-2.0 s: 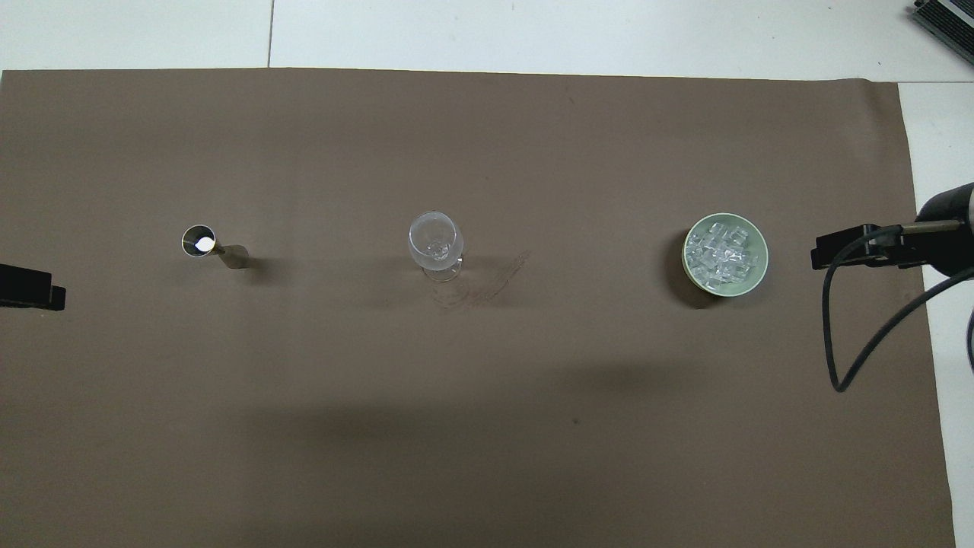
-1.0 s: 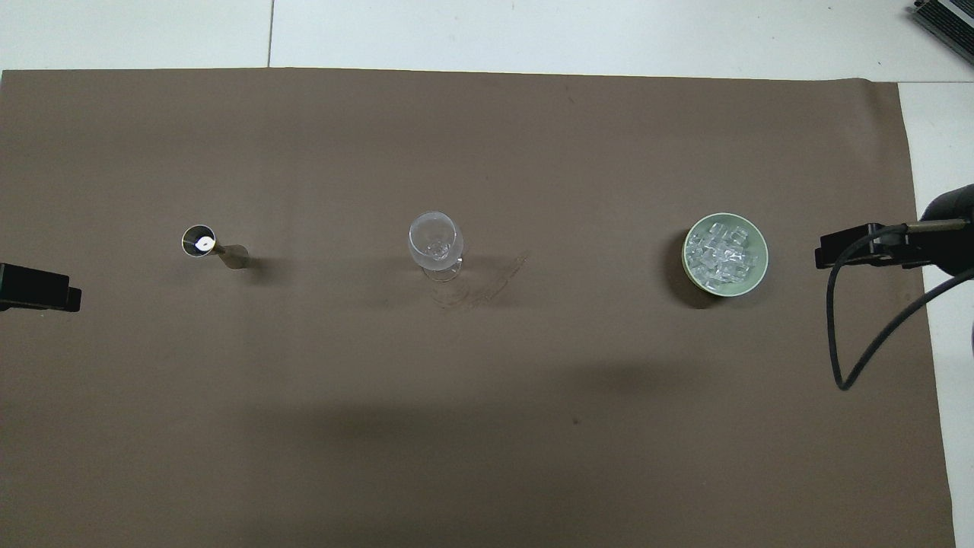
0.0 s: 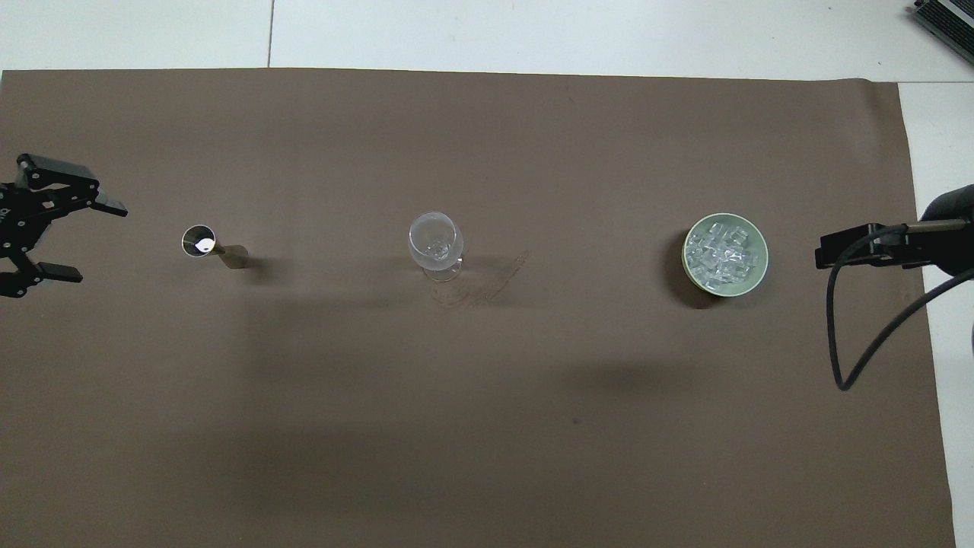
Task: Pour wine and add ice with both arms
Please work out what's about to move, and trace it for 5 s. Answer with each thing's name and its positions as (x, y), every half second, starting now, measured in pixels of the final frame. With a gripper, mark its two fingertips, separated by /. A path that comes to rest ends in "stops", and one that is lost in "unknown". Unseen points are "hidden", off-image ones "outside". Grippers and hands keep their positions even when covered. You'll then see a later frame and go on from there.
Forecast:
robot's left gripper: (120, 203)/(84, 269) (114, 190)/(103, 261) (146, 198)/(143, 261) (158, 217)/(161, 272) (192, 233)/(196, 286) (213, 232)/(220, 287) (215, 232)/(221, 287) (220, 237)/(225, 280) (227, 252)/(228, 264) (228, 252)/(230, 264) (222, 244)/(223, 256)

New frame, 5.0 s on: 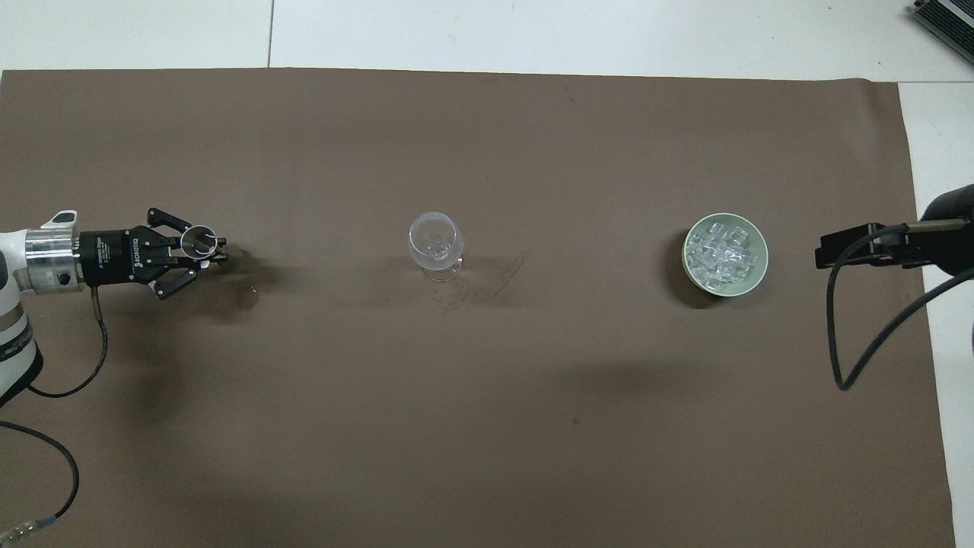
metal jigger: (210, 247) (221, 220) (269, 205) (333, 203) (355, 210) (389, 225) (400, 228) (399, 223) (401, 221) (405, 222) (409, 226)
robot's left gripper: (222, 244)/(224, 257) (235, 219)/(236, 233) (281, 207)/(281, 221) (346, 208)/(347, 221) (370, 218)/(371, 232) (383, 228)/(383, 242) (392, 232)/(391, 246) (391, 218)/(391, 233) stops

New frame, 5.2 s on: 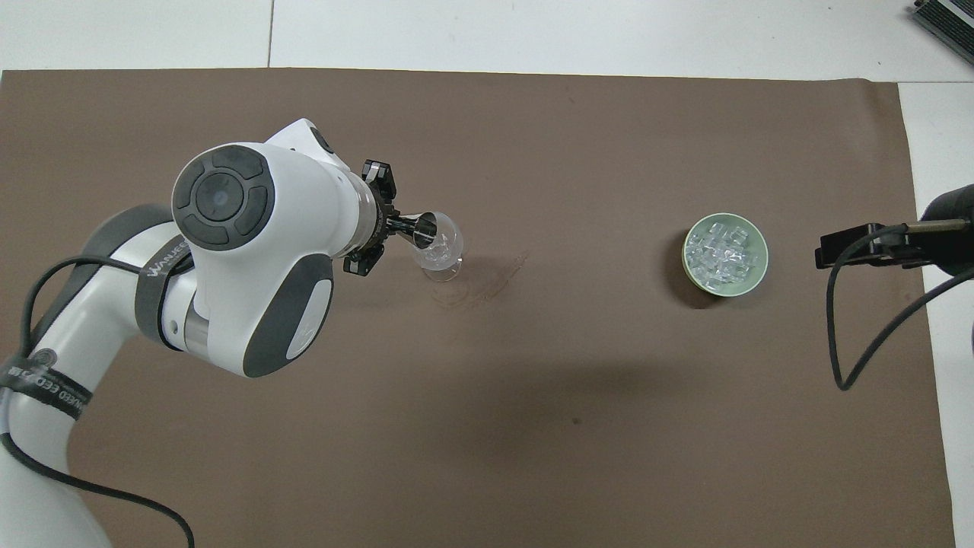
robot's left gripper: (392, 215)/(389, 229) (386, 212)/(382, 226) (385, 208)/(380, 222) (387, 205)/(383, 219) (387, 201)/(381, 215) (394, 201)/(388, 214) stops

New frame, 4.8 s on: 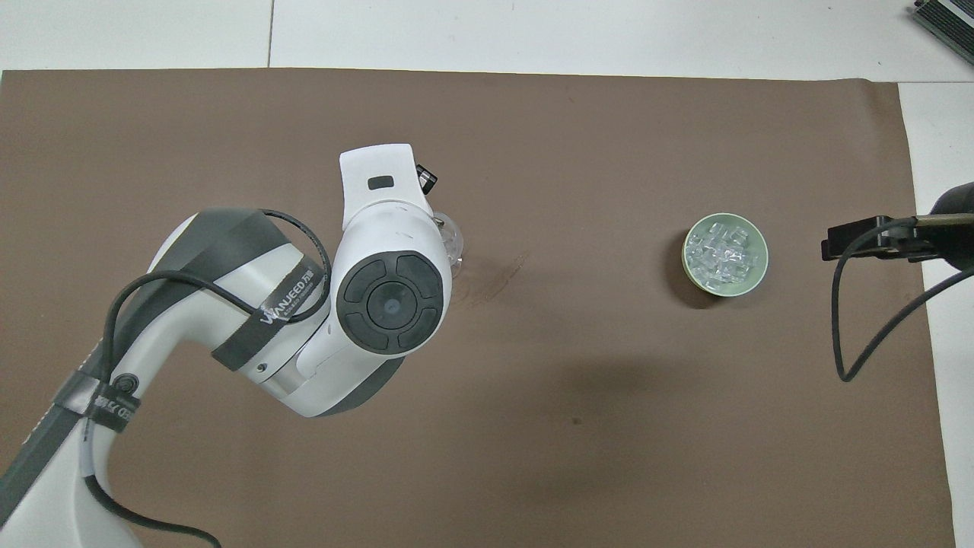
metal jigger: hidden hidden hidden hidden (425, 224) (400, 215) (333, 198) (243, 197) (219, 222) (209, 241) (218, 255)
robot's left gripper: (395, 199)/(386, 211) (394, 198)/(386, 210) (387, 192)/(378, 204) (391, 189)/(382, 202) (401, 199)/(392, 211) (383, 201)/(379, 215) (293, 174)/(295, 189) (236, 192)/(239, 206) (232, 221)/(236, 233) (212, 235)/(217, 246) (228, 252)/(232, 262)
robot's right gripper: (911, 249)/(829, 247) (920, 249)/(838, 246) (942, 251)/(861, 245) (933, 250)/(852, 245) (927, 239)/(846, 235) (920, 223)/(838, 220) (879, 210)/(803, 208) (802, 219)/(738, 219) (772, 236)/(714, 236) (754, 248)/(701, 248) (749, 252)/(700, 253)

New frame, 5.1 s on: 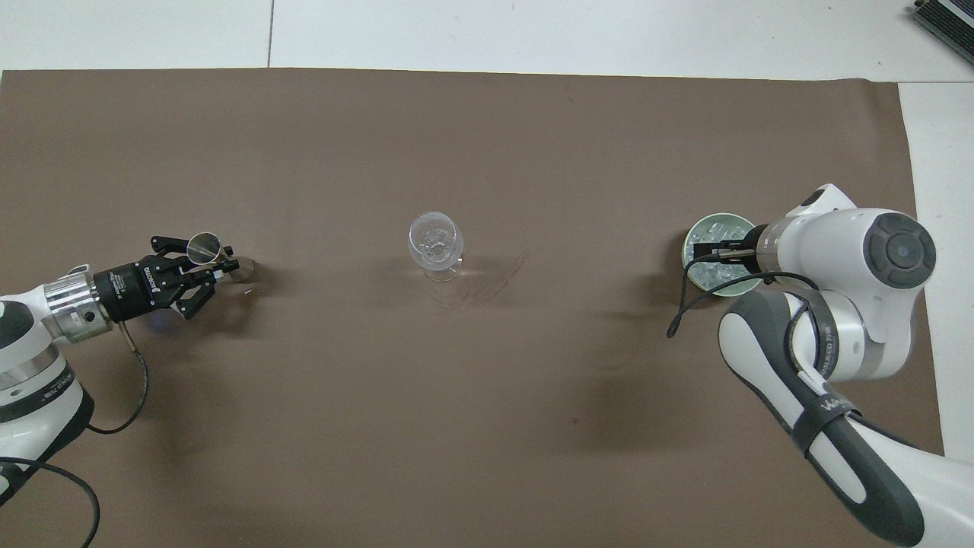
clear ice cube: (717, 259) (717, 259) (717, 259) (719, 260) (723, 263) (743, 242) (713, 224) (605, 231) (492, 224) (449, 226) (436, 229)
robot's left gripper: (229, 253)/(234, 263) (233, 257)/(238, 267) (234, 257)/(239, 268) (231, 253)/(240, 273) (213, 245)/(233, 294) (164, 244)/(170, 301) (115, 227)/(102, 284) (86, 216)/(49, 261) (89, 225)/(28, 245) (101, 245)/(25, 251) (82, 252)/outside
robot's right gripper: (749, 251)/(701, 252) (744, 242)/(699, 243) (738, 247)/(698, 248) (735, 250)/(696, 251) (729, 256)/(710, 257) (758, 230)/(736, 231) (738, 218)/(712, 216) (611, 225)/(586, 219) (508, 215)/(483, 207) (456, 218)/(432, 209) (452, 219)/(429, 211)

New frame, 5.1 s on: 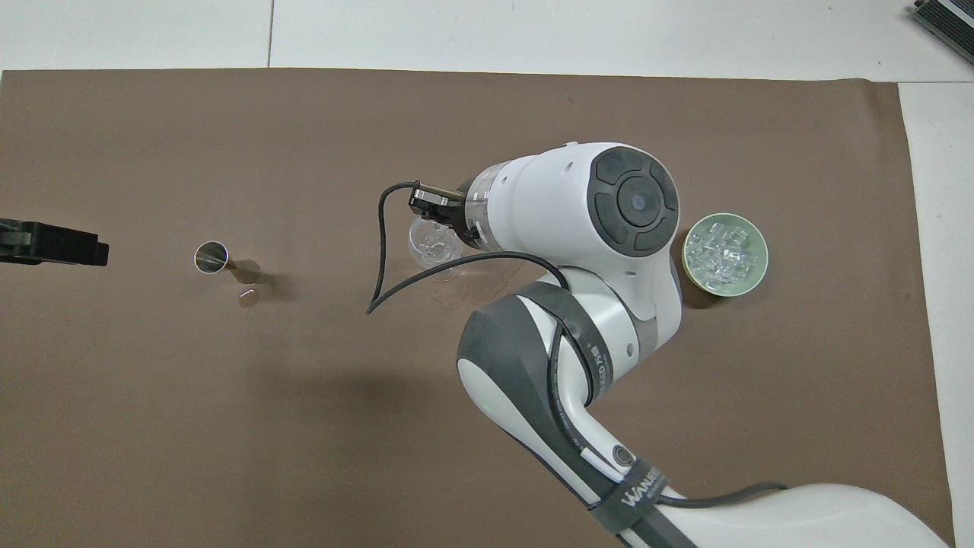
robot's left gripper: (93, 254)/(4, 250) (126, 271)/(42, 265) (119, 268)/(34, 261) (103, 270)/(14, 264) (94, 267)/(5, 262) stops
robot's right gripper: (452, 220)/(429, 212) (455, 225)/(433, 218) (446, 232)/(424, 225) (451, 233)/(420, 223) (452, 227)/(419, 217) (544, 187)/(484, 171) (656, 184)/(582, 170) (769, 216)/(690, 211) (819, 224)/(741, 225) (843, 233)/(763, 234) (847, 237)/(768, 238)

